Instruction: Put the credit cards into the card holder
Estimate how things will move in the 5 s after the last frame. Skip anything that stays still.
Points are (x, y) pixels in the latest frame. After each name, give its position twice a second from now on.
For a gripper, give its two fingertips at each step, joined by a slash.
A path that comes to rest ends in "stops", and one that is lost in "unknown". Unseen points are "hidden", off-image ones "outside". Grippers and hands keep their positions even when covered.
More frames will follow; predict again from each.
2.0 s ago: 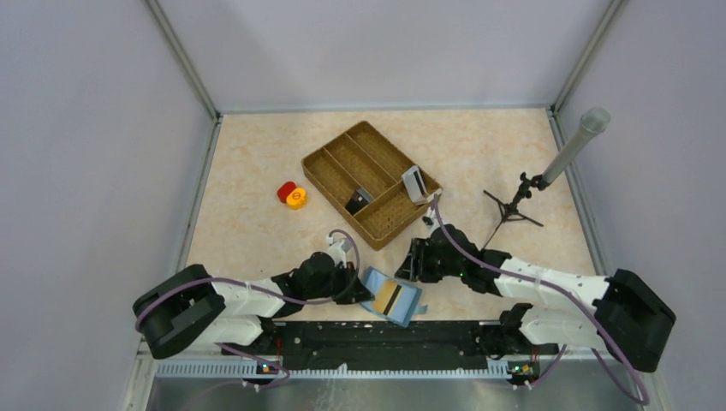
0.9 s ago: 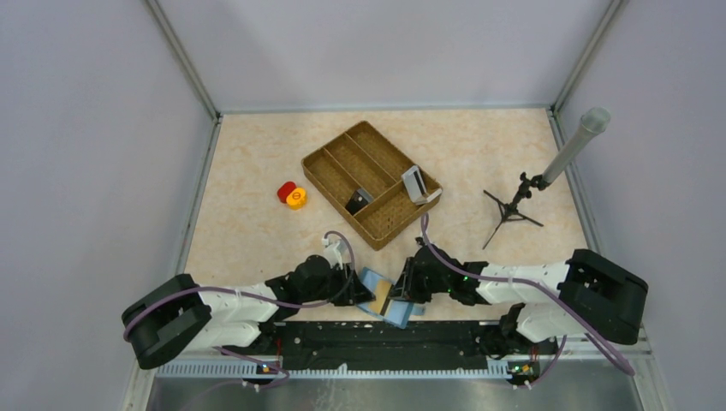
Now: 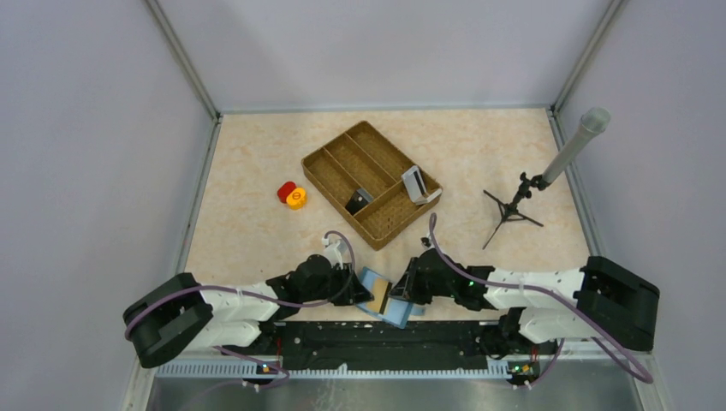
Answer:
blue card holder: (389, 297) (389, 297) (387, 296) (385, 295) (384, 295) (383, 295) (382, 295) (380, 296) (380, 296) stops
gold card with black stripe: (380, 295) (380, 294) (377, 288) (374, 285) (373, 287) (373, 289) (371, 290) (368, 290) stops
robot's left gripper: (368, 296)/(373, 296) (367, 296)/(373, 296) (367, 296)/(374, 296) (367, 296)/(374, 296) (367, 296)/(374, 296) (368, 296)/(372, 296) (369, 298)/(370, 298) (368, 299)/(369, 298) (367, 300)/(371, 299) (363, 294)/(376, 292) (334, 282)/(359, 276)
robot's right gripper: (390, 294)/(393, 295) (384, 299)/(390, 301) (378, 297)/(383, 300) (377, 293)/(382, 295) (373, 289)/(376, 290) (384, 292)/(390, 295) (376, 292)/(383, 296) (373, 293)/(378, 296) (369, 291)/(374, 294) (376, 283)/(381, 286) (424, 217)/(446, 225)

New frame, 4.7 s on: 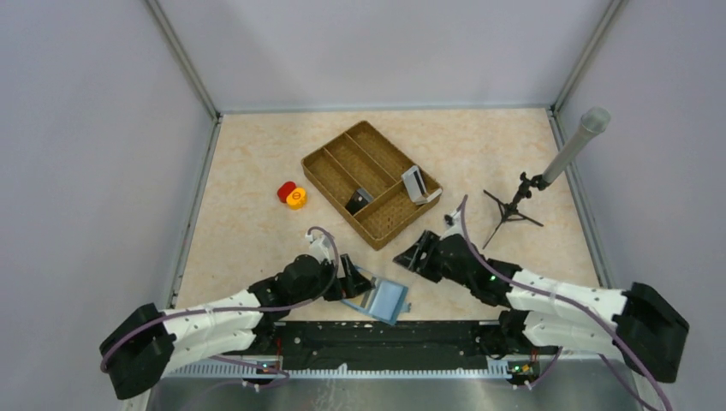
gold card: (428, 198) (428, 198) (428, 198) (427, 198) (425, 198) (423, 196) (424, 196) (417, 212) (406, 232) (396, 252) (386, 264)
robot's left gripper: (352, 288)/(373, 284) (321, 271)/(348, 264) (309, 220)/(339, 221) (309, 227)/(338, 231) (310, 228)/(339, 231) (310, 228)/(339, 231) (310, 228)/(339, 231) (308, 226)/(338, 230) (325, 221)/(350, 231) (374, 243)/(383, 258) (387, 259)/(388, 261)
robot's right gripper: (395, 258)/(408, 264) (426, 206)/(450, 212) (426, 192)/(449, 199) (430, 193)/(445, 199) (433, 192)/(444, 197) (437, 192)/(441, 194) (437, 192)/(439, 192) (436, 185)/(436, 185) (426, 180)/(426, 180) (402, 239)/(403, 239) (397, 245)/(397, 245)

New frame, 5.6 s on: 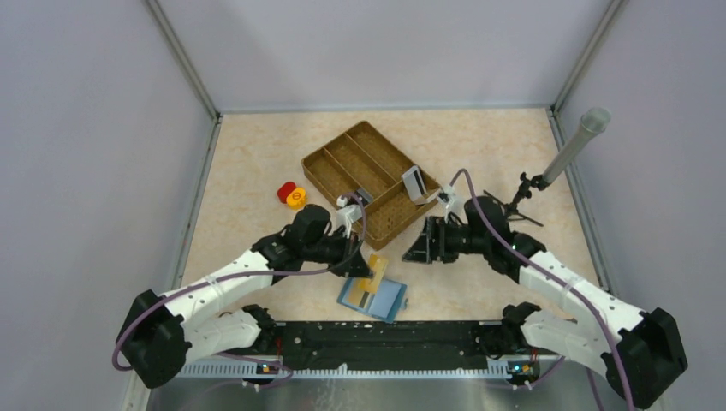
gold card: (373, 274) (361, 277) (361, 285) (364, 290) (365, 293) (364, 294) (365, 294) (365, 294) (367, 294) (373, 293) (376, 293)
robot's left gripper: (372, 273)/(372, 273) (360, 274)/(360, 274) (361, 281)/(361, 281) (369, 291)/(369, 291) (366, 297)/(366, 297) (368, 296)/(368, 296) (371, 294)/(371, 294) (368, 291)/(368, 291) (372, 295)/(372, 295) (371, 294)/(377, 294) (361, 291)/(376, 293)
robot's right gripper: (403, 257)/(417, 256) (391, 297)/(410, 303) (390, 297)/(399, 300) (397, 298)/(398, 298) (397, 297)/(397, 297) (396, 297)/(396, 297) (395, 297)/(396, 297) (393, 297)/(394, 297) (393, 297)/(393, 297) (396, 294)/(397, 294) (398, 293)/(399, 293)

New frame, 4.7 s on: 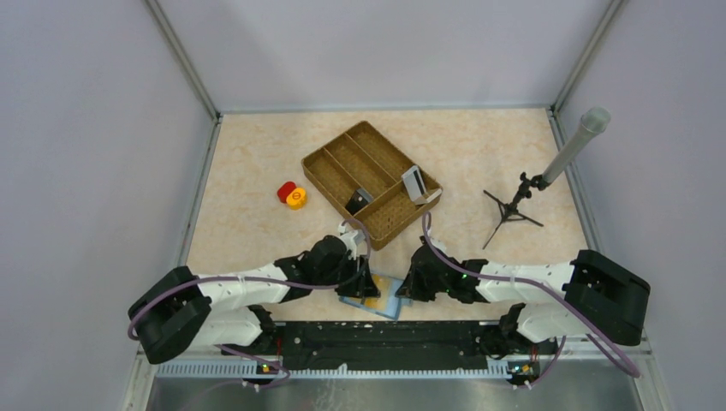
blue card holder: (372, 295) (372, 295) (374, 296) (376, 296) (377, 296) (376, 293) (373, 291) (372, 290) (371, 290) (368, 289) (360, 287)
gold card: (375, 293) (377, 293) (382, 295) (387, 297) (390, 297) (388, 294) (385, 293) (382, 291) (377, 290) (372, 290) (367, 290)
robot's left gripper: (367, 291)/(379, 293) (364, 292)/(378, 294) (375, 293)/(388, 295) (384, 295)/(397, 297) (378, 289)/(394, 292) (370, 285)/(391, 289) (370, 284)/(393, 289) (367, 282)/(391, 288) (360, 281)/(385, 287) (351, 278)/(377, 285) (345, 274)/(372, 283)

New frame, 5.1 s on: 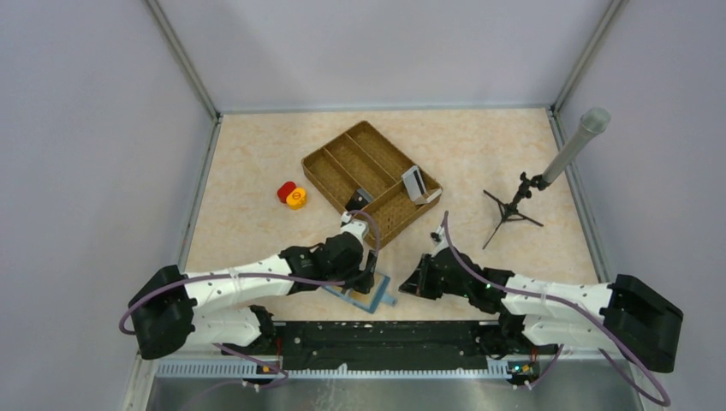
robot's left gripper: (344, 273)/(372, 282) (347, 276)/(374, 286) (351, 281)/(378, 289) (351, 281)/(378, 289) (347, 279)/(375, 288) (345, 280)/(373, 290) (340, 278)/(369, 288) (332, 275)/(362, 284) (327, 272)/(358, 280) (315, 269)/(347, 277) (326, 272)/(357, 282)
robot's right gripper: (400, 287)/(401, 287) (387, 290)/(395, 292) (381, 289)/(385, 290) stops

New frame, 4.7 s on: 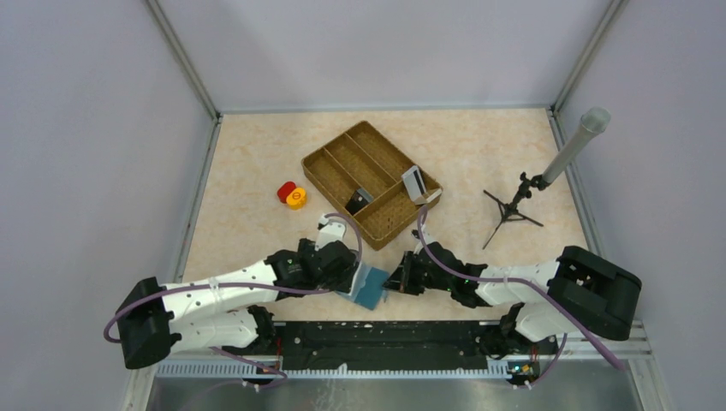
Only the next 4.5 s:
silver card with black stripe: (414, 183) (414, 183) (414, 183) (414, 183) (413, 182) (411, 182) (409, 181) (408, 179) (405, 176) (401, 172)
robot's left gripper: (314, 269)/(346, 277) (336, 271)/(366, 283) (326, 234)/(355, 236) (295, 212)/(327, 213) (295, 216)/(327, 219) (298, 217)/(329, 220) stops
robot's right gripper: (382, 284)/(382, 285) (385, 286)/(385, 286) (399, 252)/(420, 253) (406, 188)/(432, 191) (403, 171)/(427, 180) (399, 168)/(420, 178) (399, 166)/(415, 174) (397, 164)/(412, 171) (399, 159)/(404, 162) (405, 164)/(406, 164)

